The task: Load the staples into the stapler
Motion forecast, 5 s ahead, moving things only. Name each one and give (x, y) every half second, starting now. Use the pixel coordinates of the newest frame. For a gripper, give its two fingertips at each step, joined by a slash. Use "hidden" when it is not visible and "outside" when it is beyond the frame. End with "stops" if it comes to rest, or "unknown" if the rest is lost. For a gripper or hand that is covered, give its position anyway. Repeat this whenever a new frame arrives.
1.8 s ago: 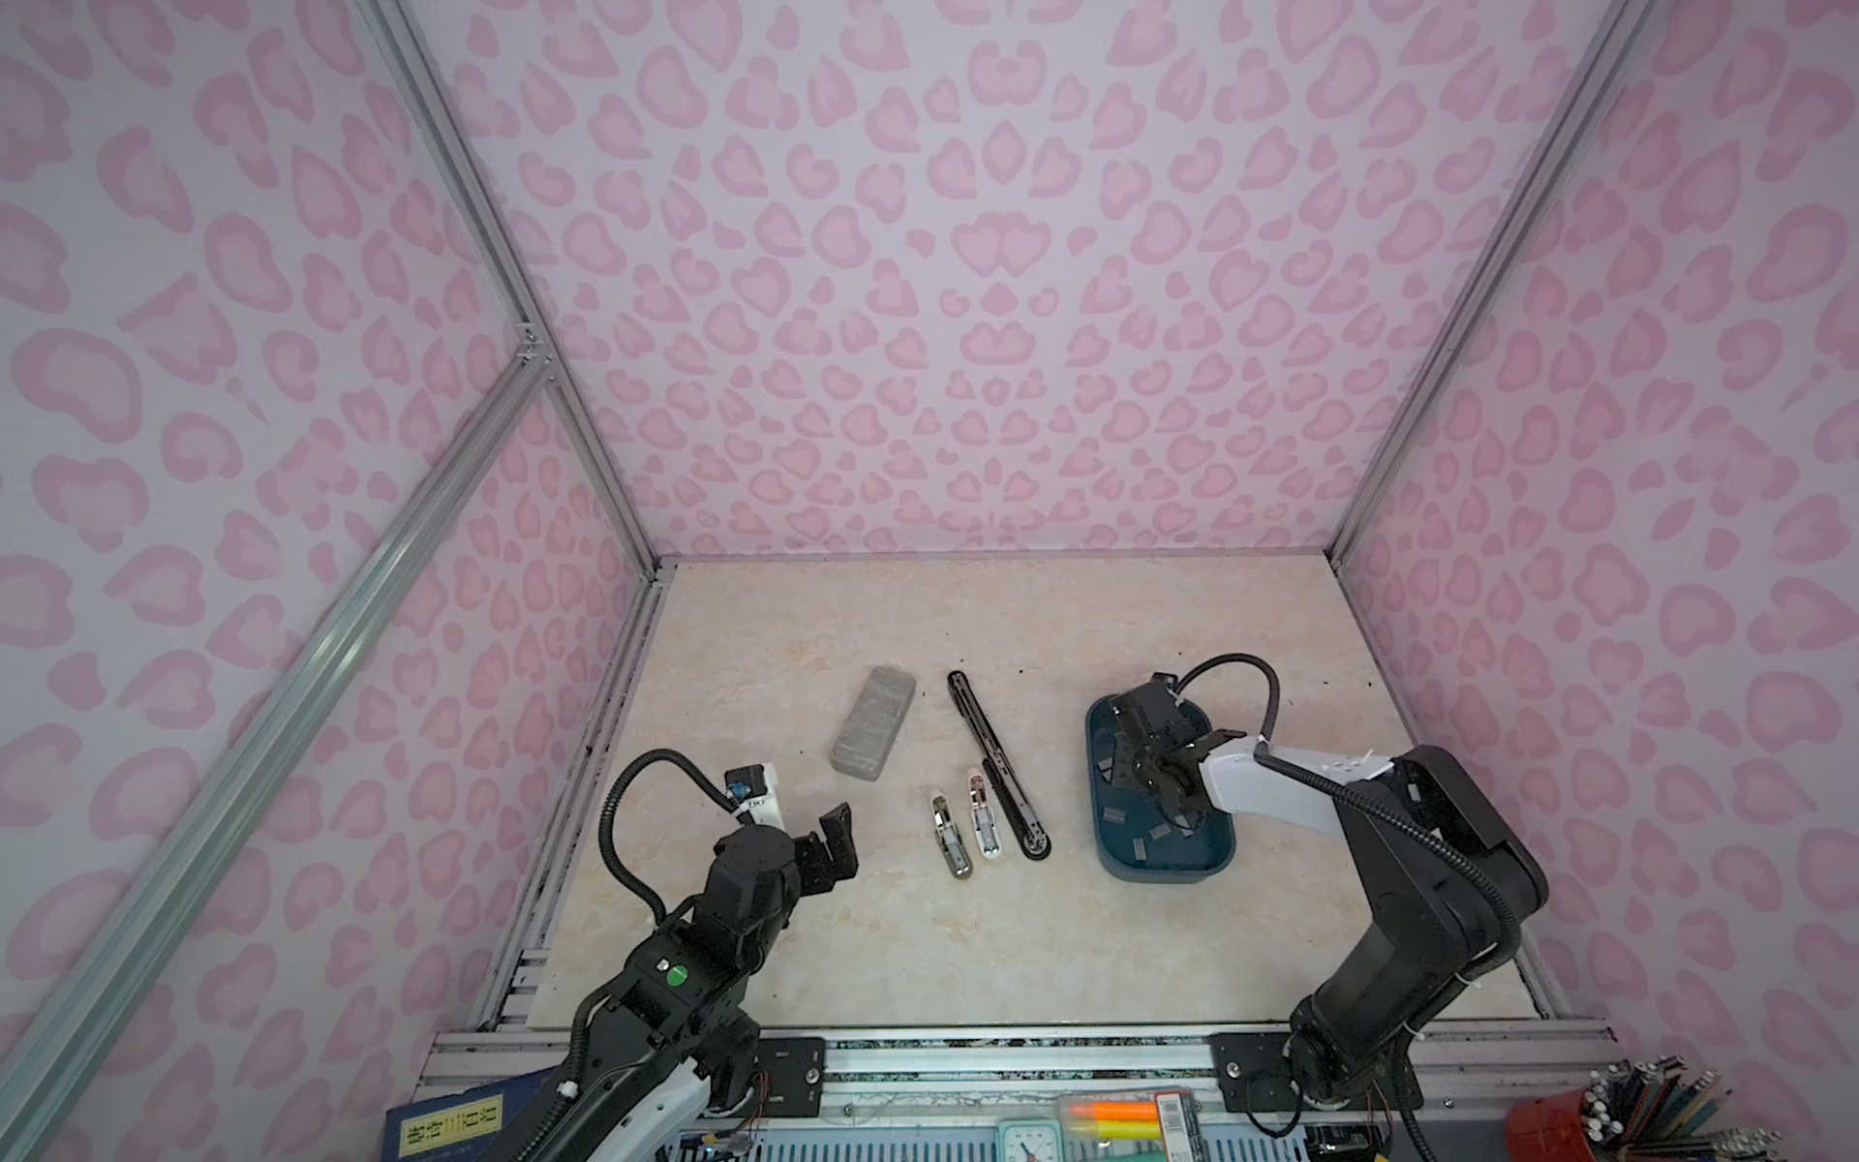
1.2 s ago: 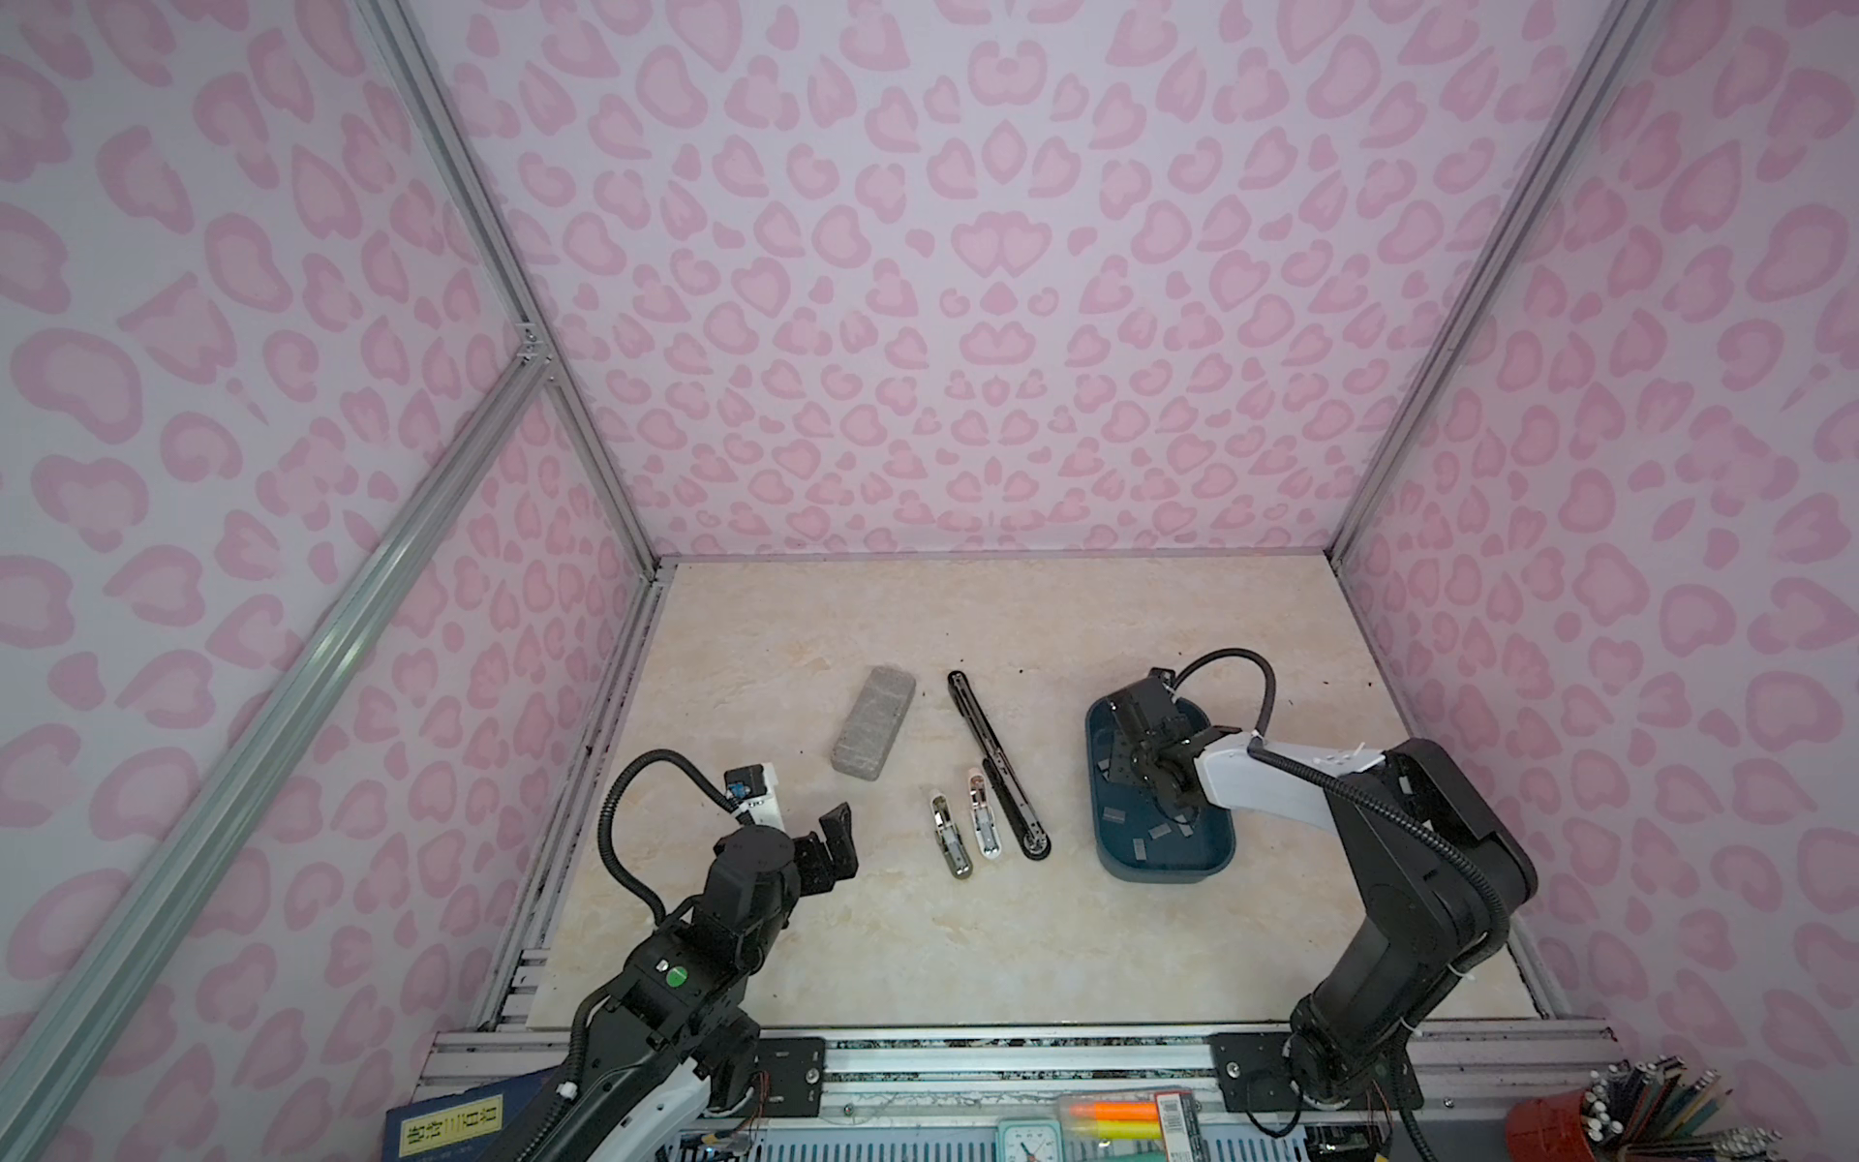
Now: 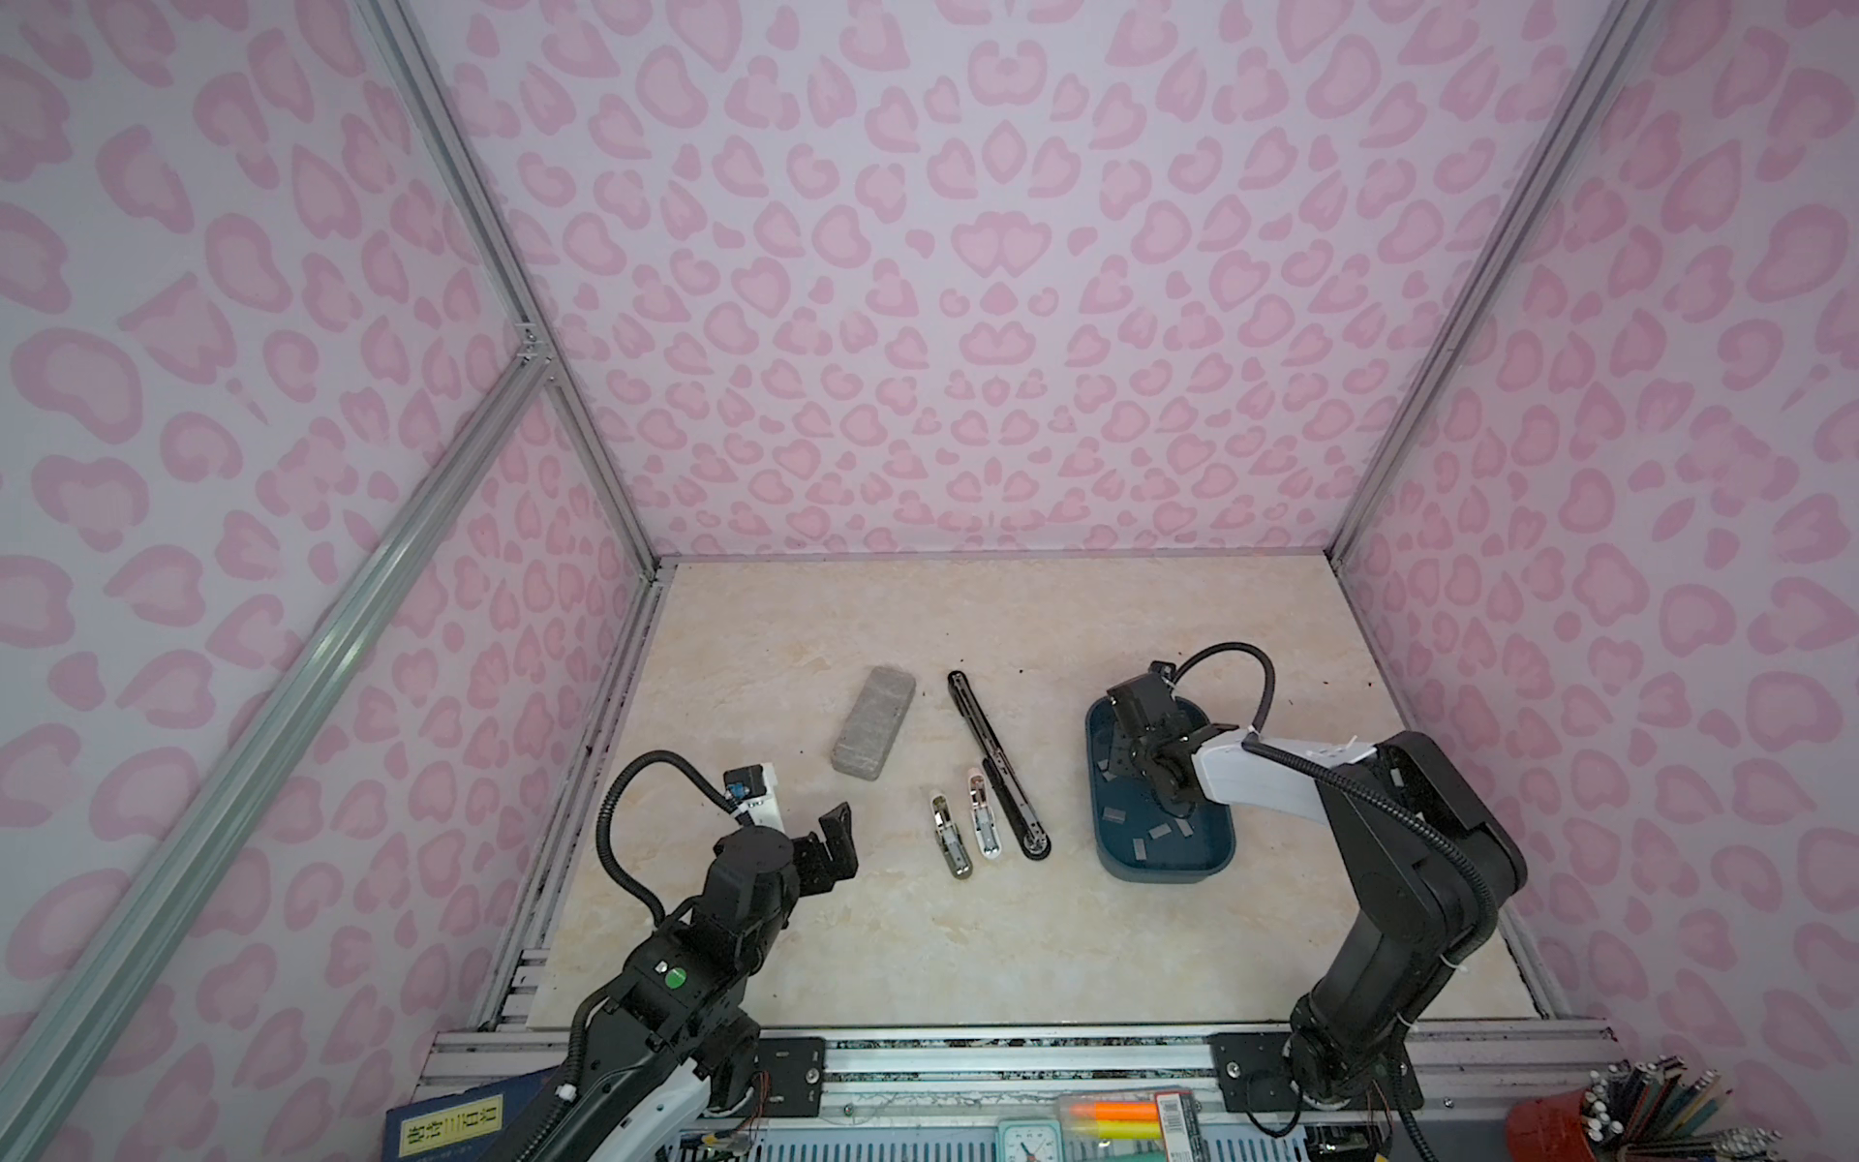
robot's right gripper: (1130, 747)/(1147, 750) (1135, 751)/(1143, 752) (1139, 756)/(1145, 756) (1110, 748)/(1116, 748) (1013, 803)/(1018, 801) (983, 825)/(988, 823) stops

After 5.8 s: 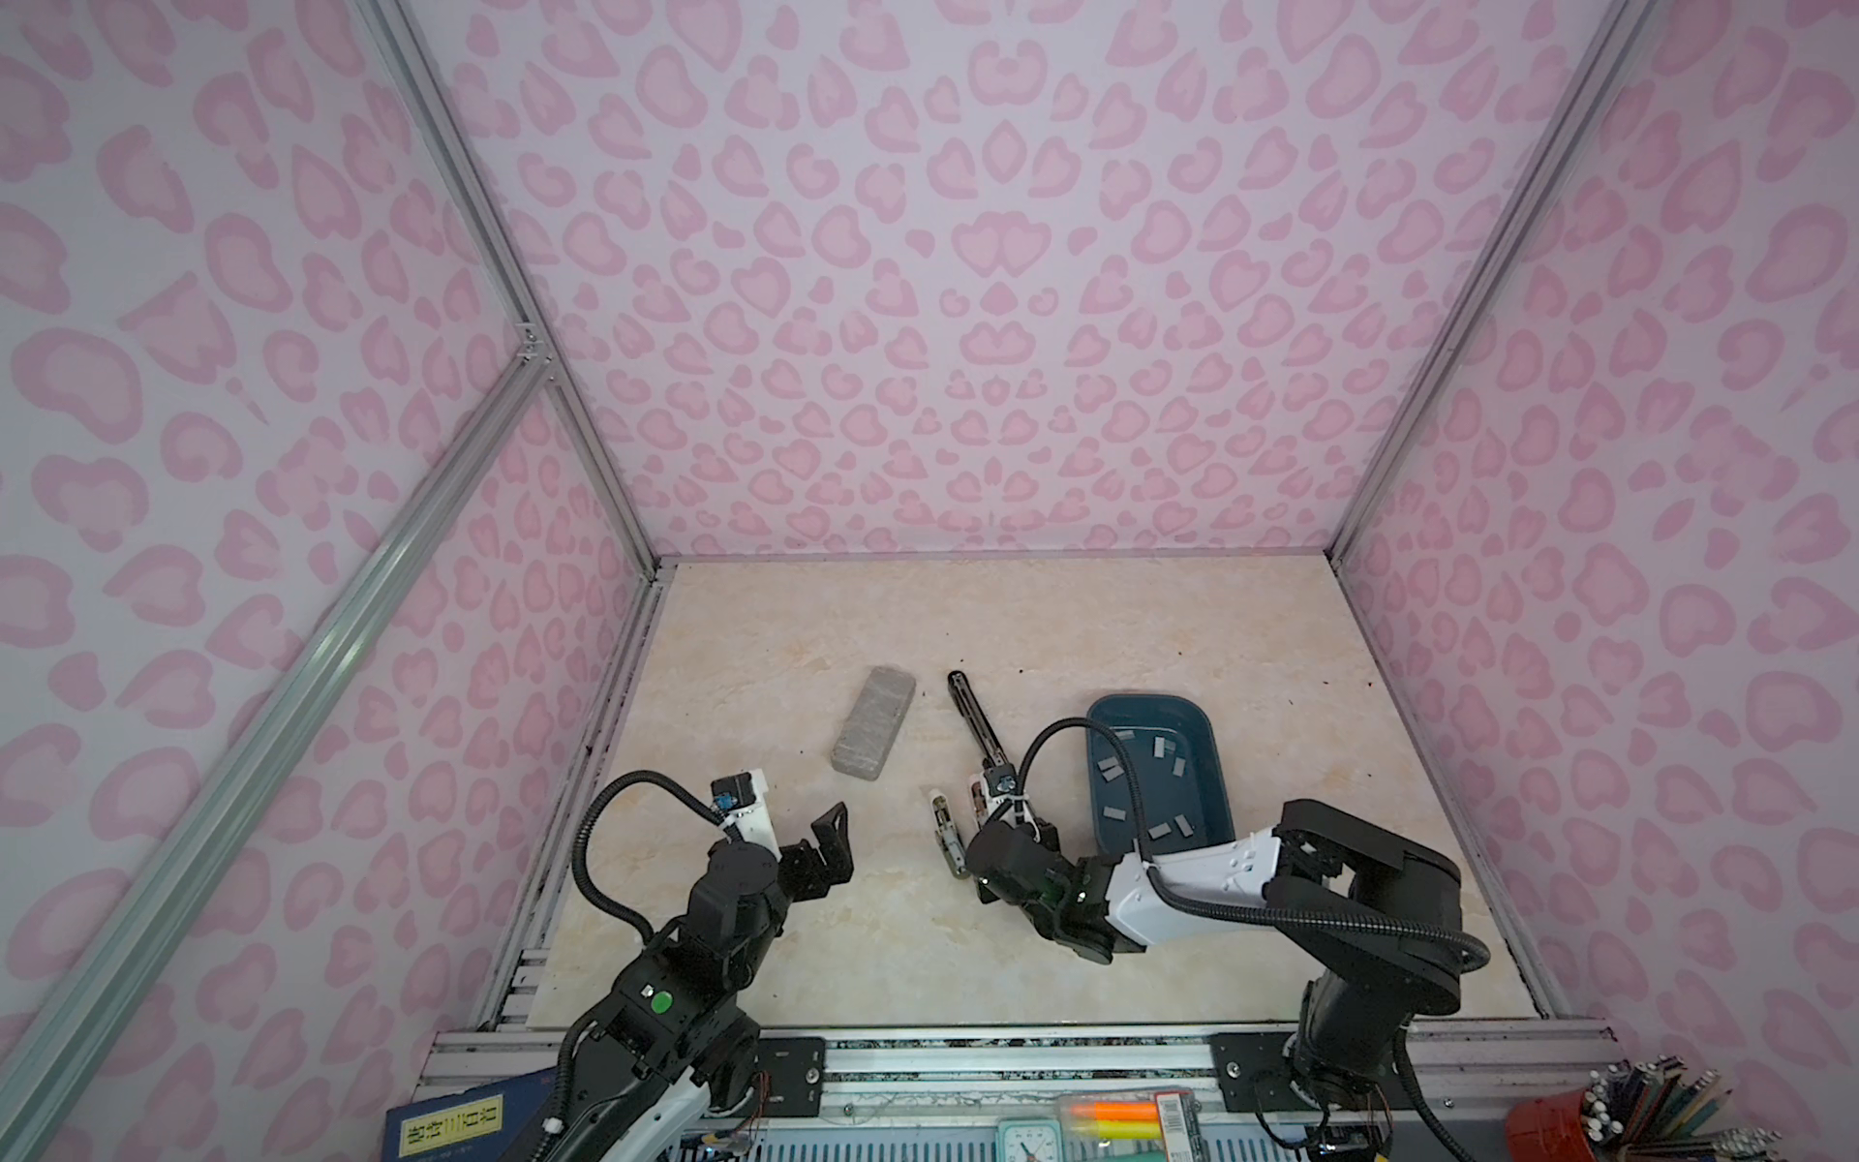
robot's right gripper: (986, 831)/(991, 829) (979, 838)/(1002, 831) (981, 818)/(1006, 811) (994, 834)/(1014, 829) (1001, 799)/(1025, 794) (1122, 744)/(1144, 747) (1123, 733)/(1147, 737) (1116, 755)/(1144, 760) (1101, 767)/(1132, 770) (1122, 780)/(1147, 783) (1126, 781)/(1142, 782)

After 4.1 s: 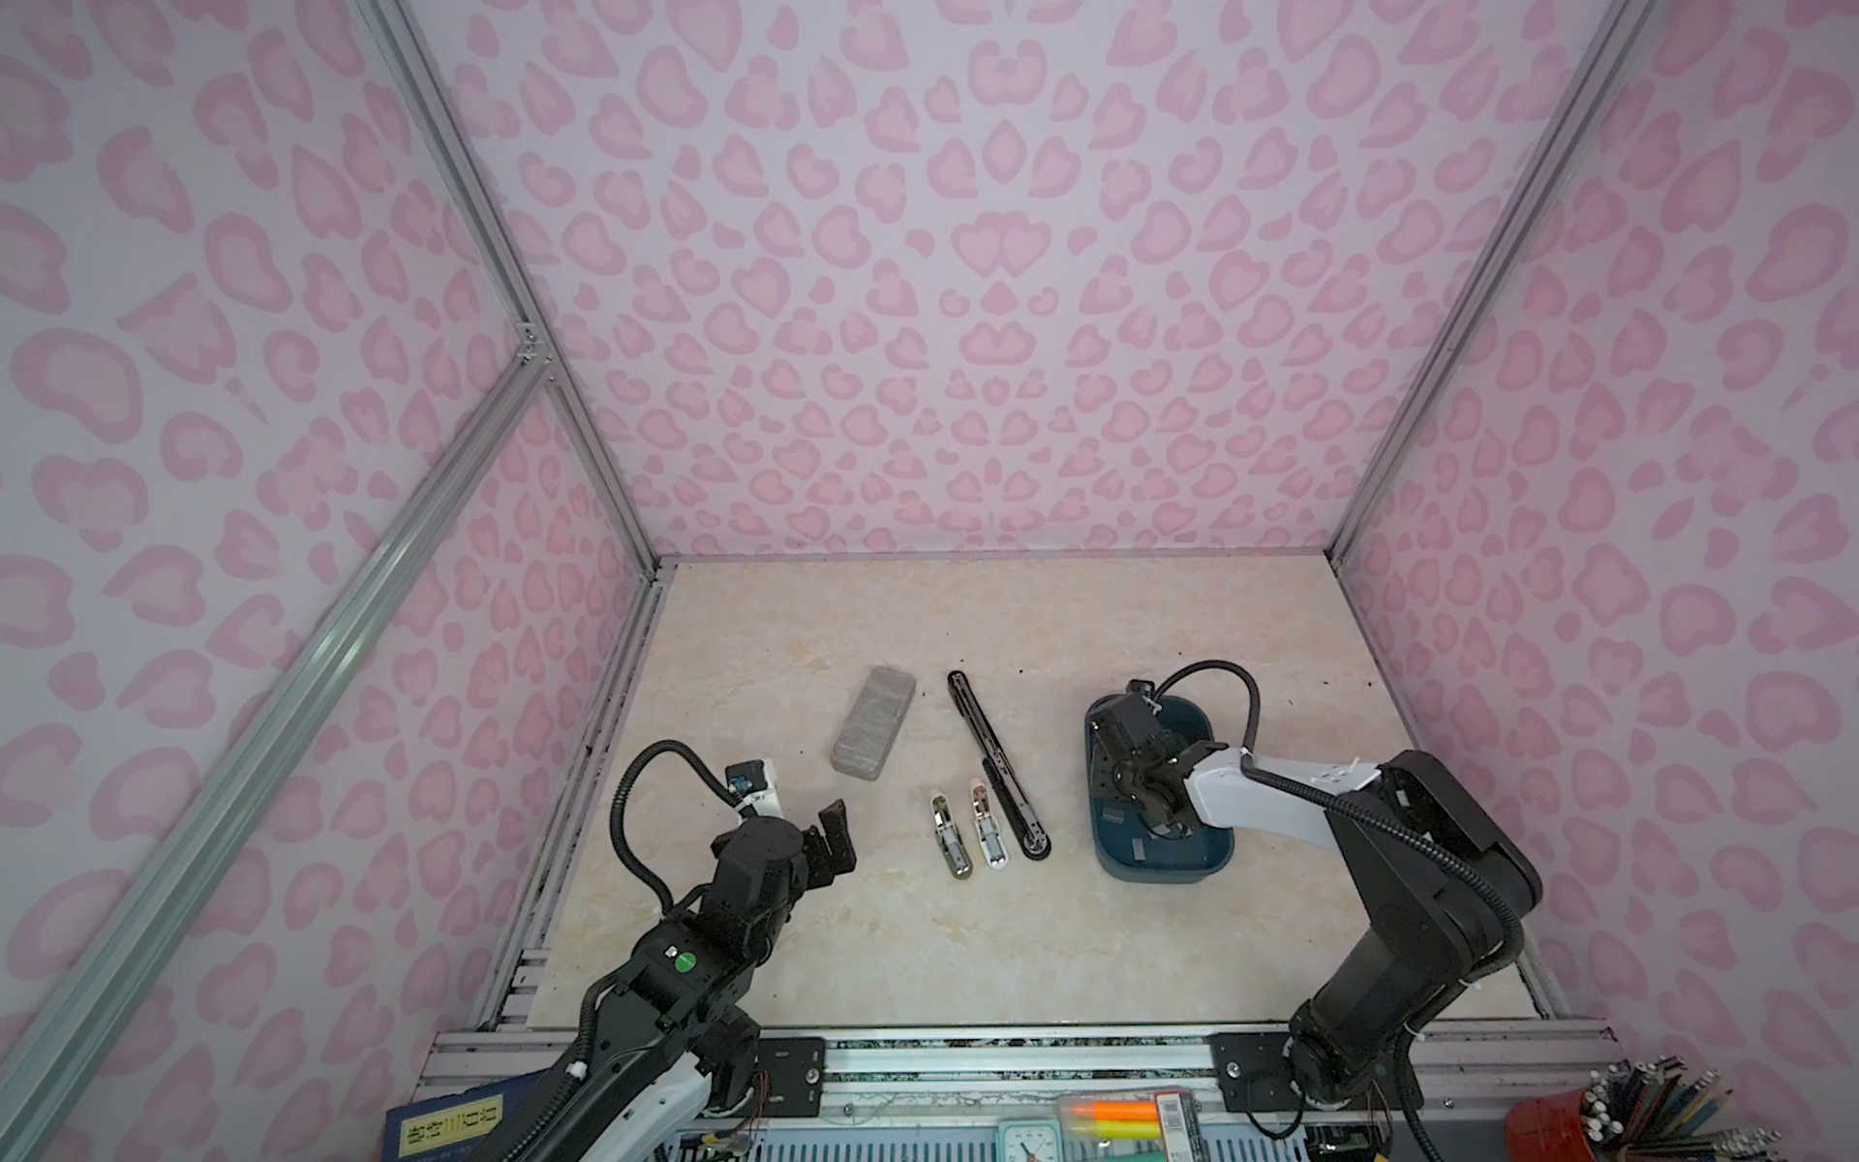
robot's right gripper: (1101, 768)/(1131, 771) (1125, 781)/(1148, 783) (1127, 779)/(1139, 781) (1129, 779)/(1137, 781) (1128, 748)/(1134, 748) (1097, 757)/(1105, 756) (1040, 804)/(1048, 800) (981, 832)/(986, 829) (968, 845)/(973, 842) (963, 839)/(967, 836) (957, 832)/(962, 829)

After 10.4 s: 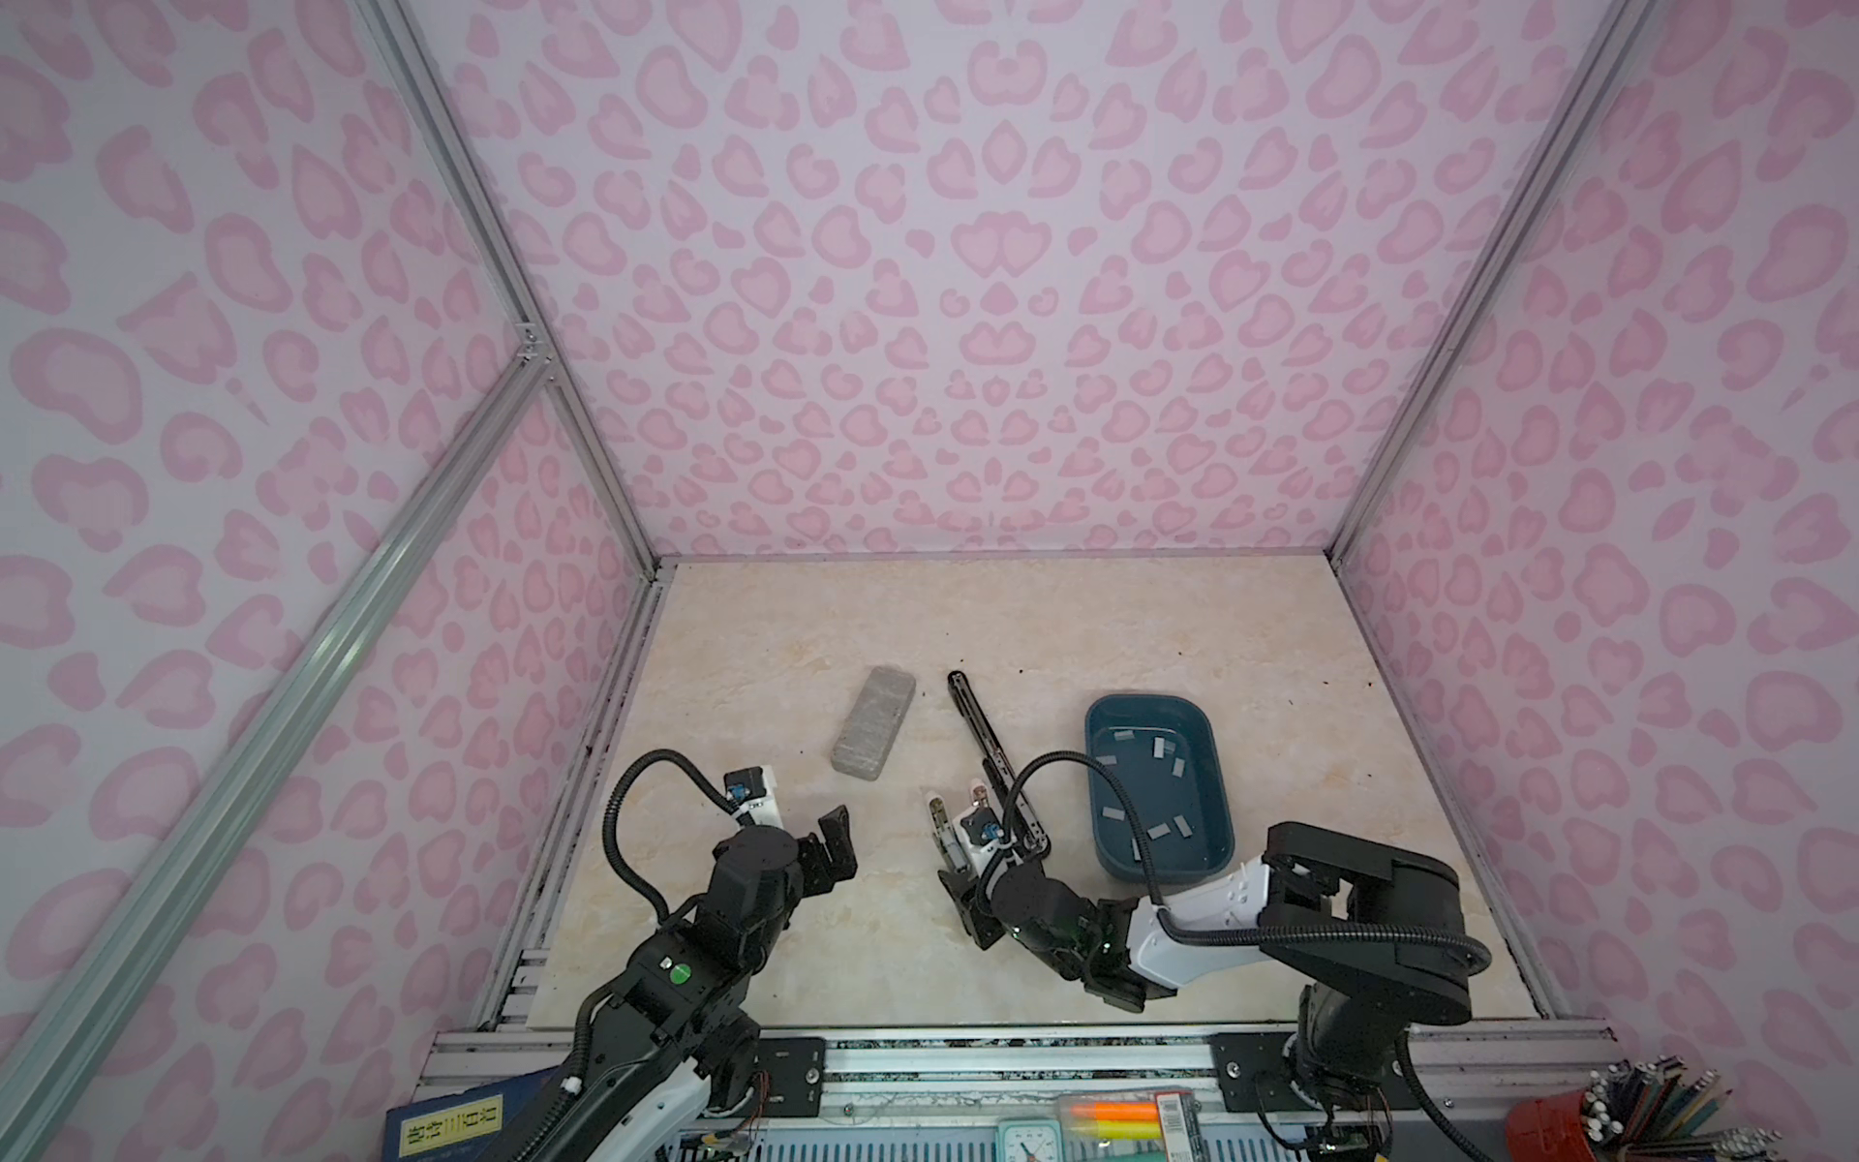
robot's left gripper: (771, 826)/(844, 810) (770, 826)/(844, 810) (770, 826)/(844, 810) (771, 826)/(844, 810) (771, 826)/(844, 810) (771, 826)/(844, 810) (771, 826)/(844, 810) (807, 799)/(876, 790) (862, 815)/(898, 808) (880, 817)/(913, 811) (921, 815)/(954, 816)

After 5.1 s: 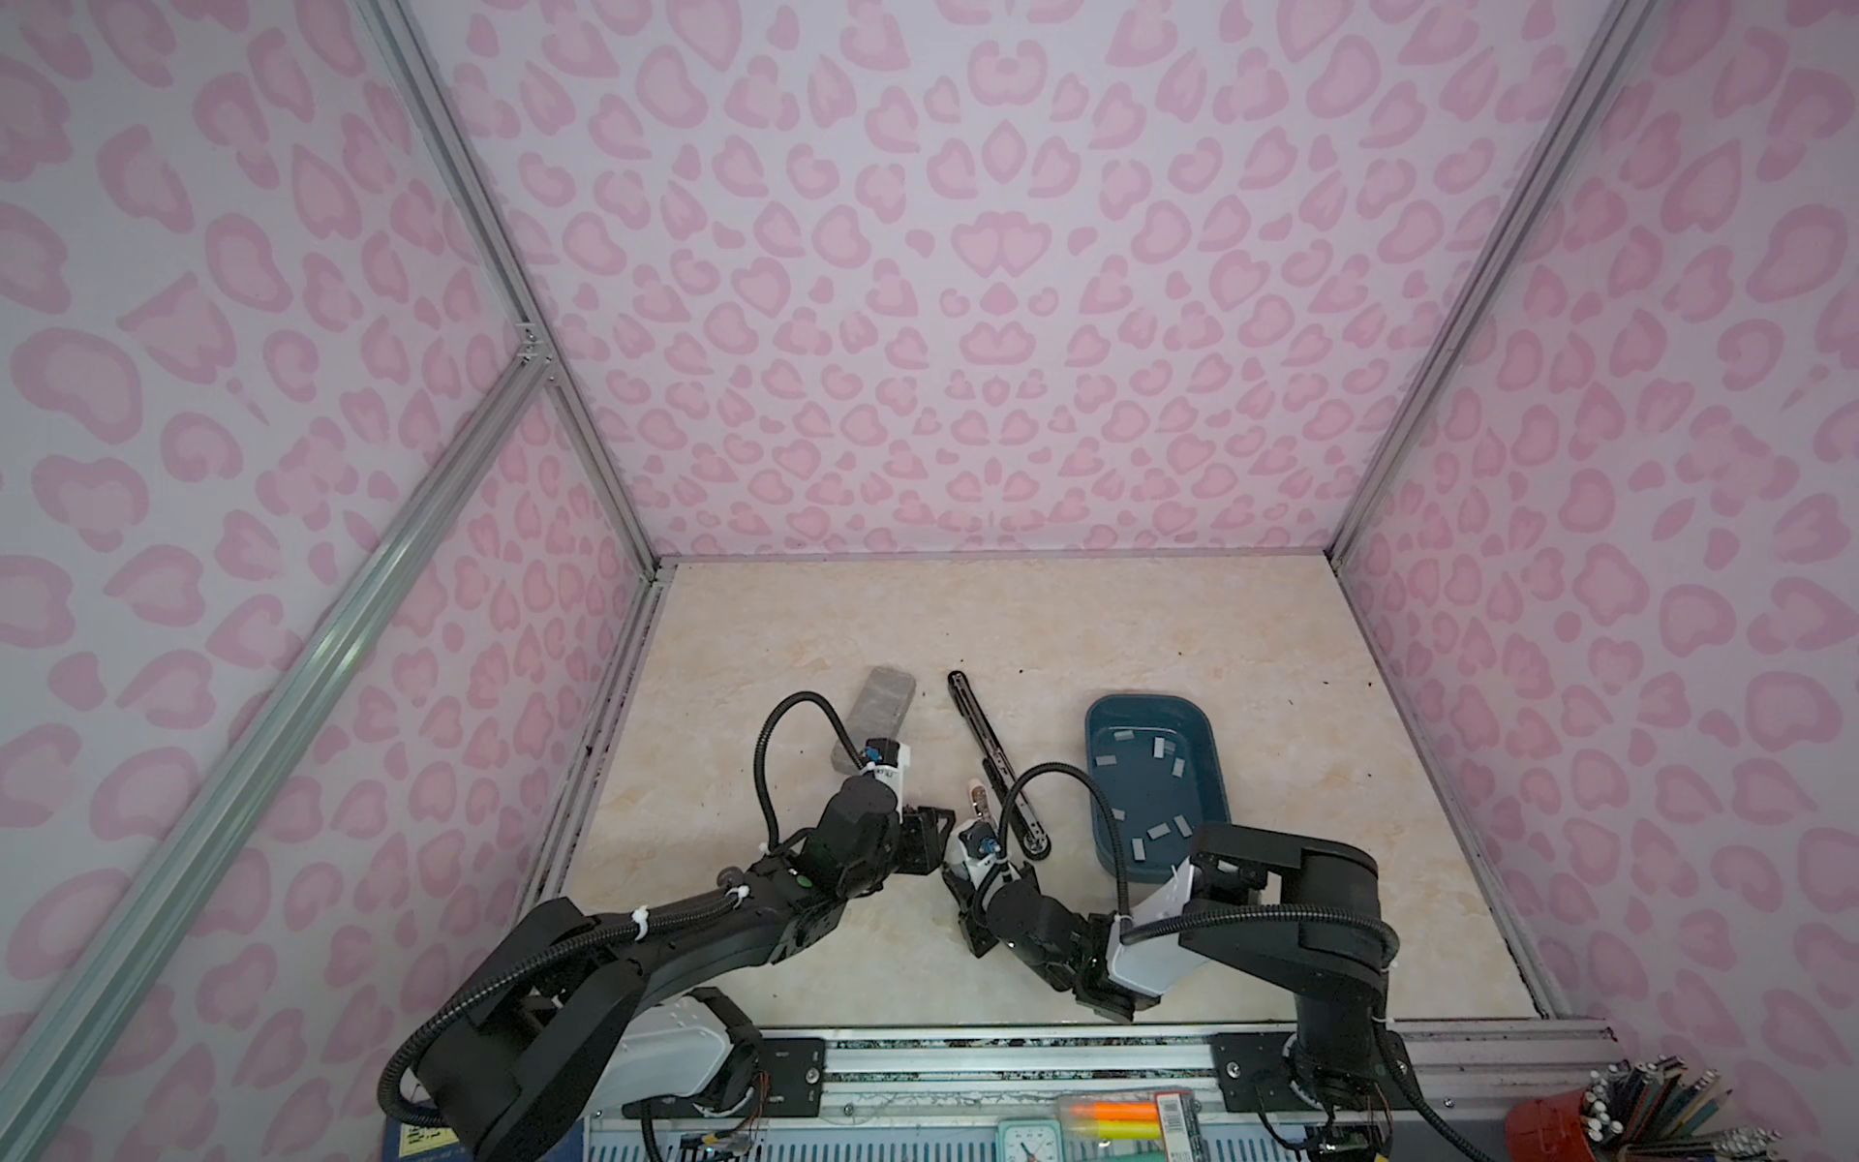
robot's left gripper: (922, 817)/(955, 819) (929, 840)/(963, 844) (916, 832)/(955, 838) (896, 834)/(938, 840) (892, 835)/(935, 840) (891, 846)/(935, 851) (897, 849)/(940, 855) (902, 860)/(943, 867) (902, 846)/(942, 853) (889, 841)/(930, 848) (873, 852)/(916, 856)

